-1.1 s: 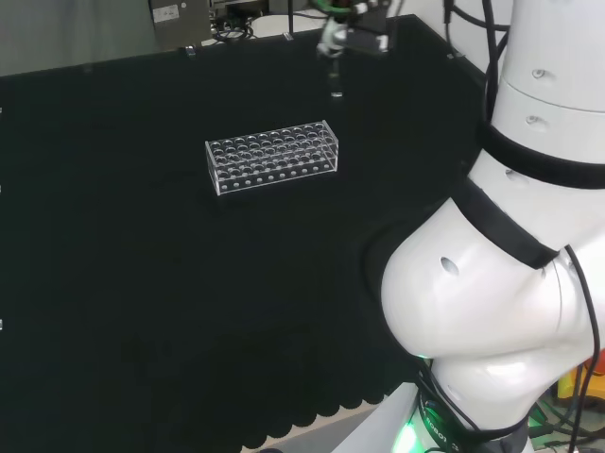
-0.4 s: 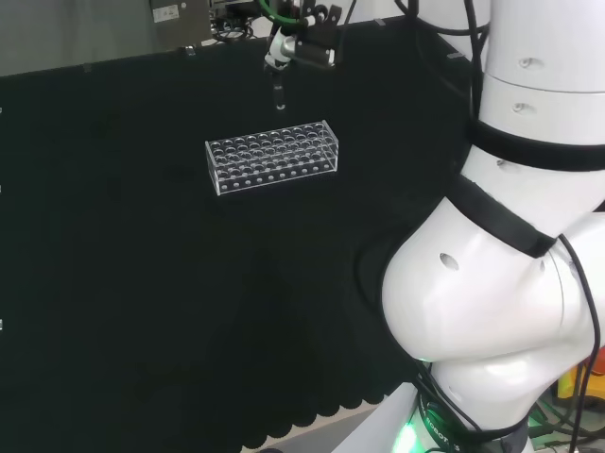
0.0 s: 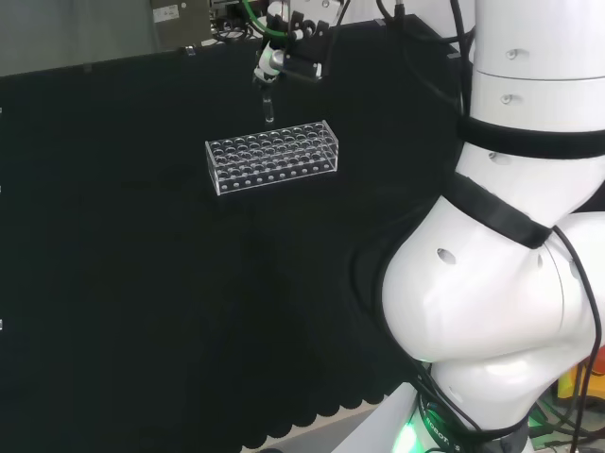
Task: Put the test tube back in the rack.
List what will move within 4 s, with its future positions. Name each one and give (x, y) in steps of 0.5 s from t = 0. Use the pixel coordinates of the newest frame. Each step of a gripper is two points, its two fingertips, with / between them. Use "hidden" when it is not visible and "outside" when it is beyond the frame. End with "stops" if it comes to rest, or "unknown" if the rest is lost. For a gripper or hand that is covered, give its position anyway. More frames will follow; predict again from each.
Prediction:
clear test tube: (267, 94) (260, 109) (261, 114) (263, 121) (264, 129) (265, 137) (261, 143) (258, 139) (258, 137)
robot gripper: (262, 82)/(270, 75) (254, 95)/(264, 88) (256, 101)/(266, 93) (262, 109)/(270, 101) (263, 116)/(272, 108) (264, 123)/(272, 115) (258, 132)/(267, 125) (251, 119)/(262, 107) (251, 98)/(262, 83)

